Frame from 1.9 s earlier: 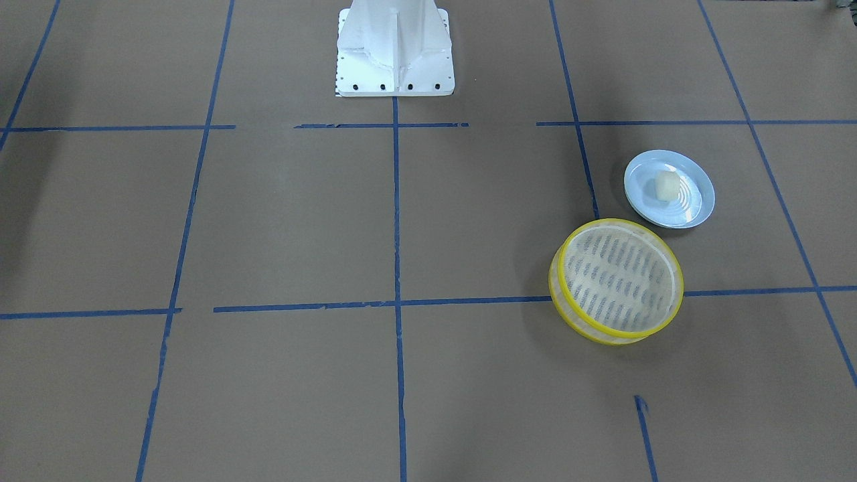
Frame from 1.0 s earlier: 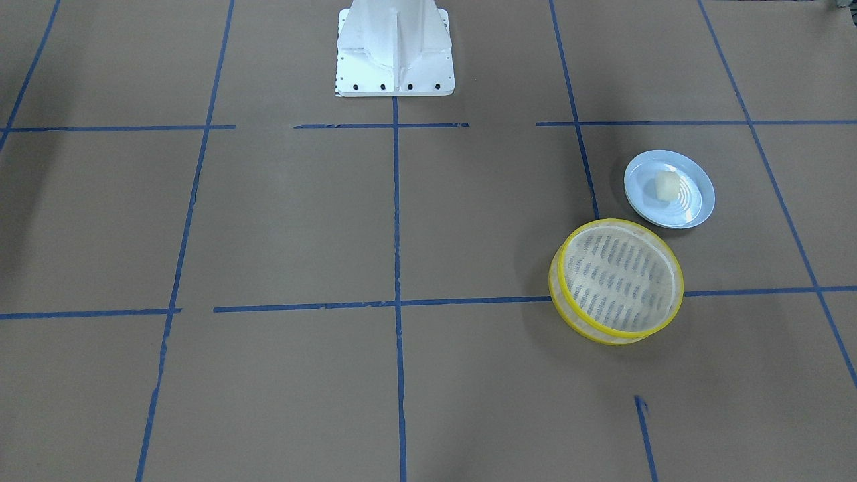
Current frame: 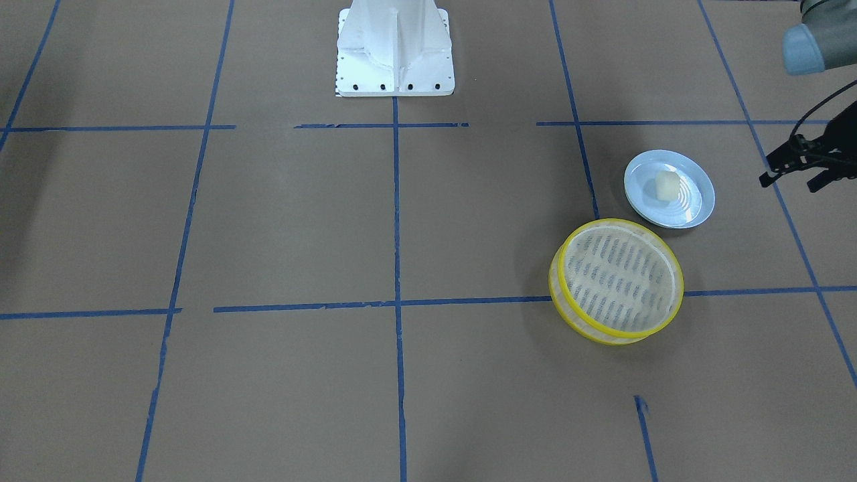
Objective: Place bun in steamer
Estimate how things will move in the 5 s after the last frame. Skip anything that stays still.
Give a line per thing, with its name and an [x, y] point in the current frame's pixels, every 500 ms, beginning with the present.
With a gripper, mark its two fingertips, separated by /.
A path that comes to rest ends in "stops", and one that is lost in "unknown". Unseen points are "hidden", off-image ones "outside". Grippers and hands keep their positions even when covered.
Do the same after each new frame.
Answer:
white bun: [667, 186] [667, 186] [667, 186] [667, 186] [666, 187] [666, 187] [670, 187] [675, 218] [659, 256] [632, 274] [624, 272]
robot's left gripper: [807, 188]/[764, 183] [725, 186]/[683, 184] [693, 183]/[654, 181] [683, 185]/[645, 183] [678, 188]/[645, 186] [669, 187]/[647, 186] [664, 183]/[653, 182] [686, 213]/[671, 211] [664, 263]/[648, 263] [625, 269]/[610, 270] [615, 267]/[600, 267]

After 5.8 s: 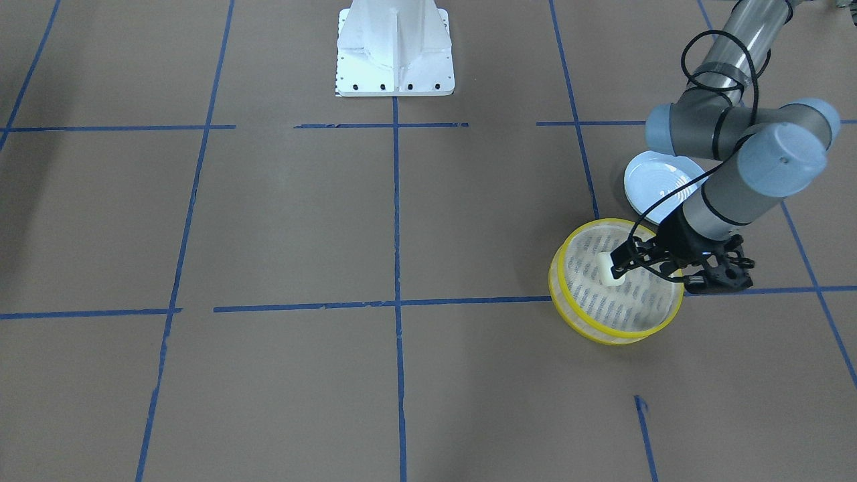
robot's left gripper: [659, 271]/[616, 273] [755, 250]/[708, 249] outside/[850, 208] outside outside outside outside outside outside outside outside

